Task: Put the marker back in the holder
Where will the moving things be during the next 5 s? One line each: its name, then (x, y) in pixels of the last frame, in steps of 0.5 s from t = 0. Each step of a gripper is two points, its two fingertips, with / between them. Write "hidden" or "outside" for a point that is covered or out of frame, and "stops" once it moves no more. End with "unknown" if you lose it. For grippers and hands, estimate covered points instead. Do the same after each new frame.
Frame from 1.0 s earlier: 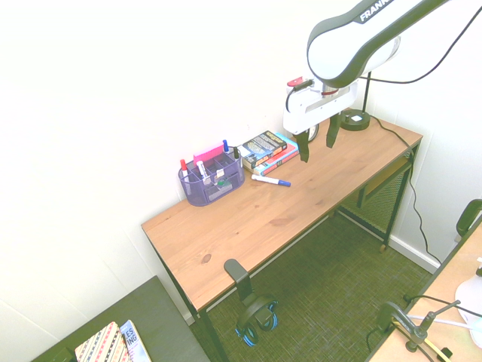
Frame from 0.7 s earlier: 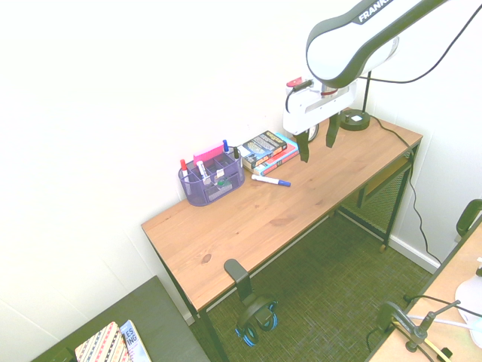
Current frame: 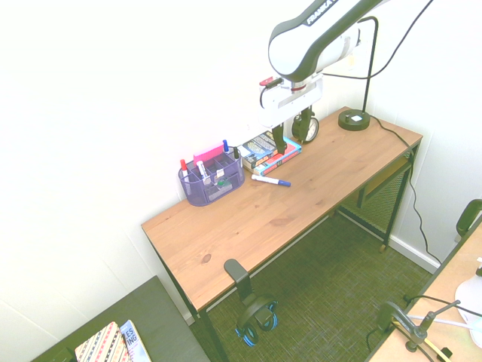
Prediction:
white marker with blue cap: (271, 181) (271, 181) (271, 181) (271, 181) (271, 181) (271, 180) (270, 176) (270, 171) (255, 153) (222, 144) (201, 147)
robot gripper: (282, 154)/(304, 140) (267, 168)/(287, 154) (267, 177)/(285, 162) (270, 185)/(287, 171) (273, 186)/(287, 173) (274, 185)/(285, 175) (273, 180)/(281, 173) (273, 176)/(277, 172) (255, 158)/(260, 154) (220, 148)/(225, 145) (198, 152)/(204, 148)

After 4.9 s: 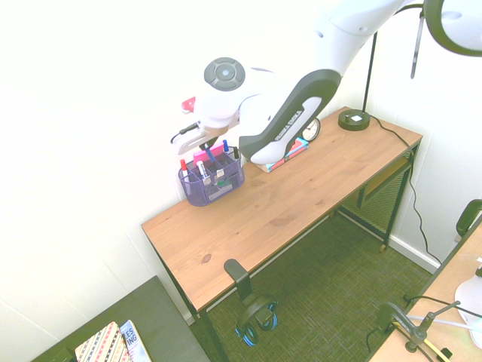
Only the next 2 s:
white marker with blue cap: (206, 145) (190, 154) (187, 160) (186, 164) (186, 168)
robot gripper: (203, 149)/(209, 146) (188, 158)/(193, 154) (184, 164)/(190, 160) (184, 168)/(189, 164) (183, 172)/(189, 167)

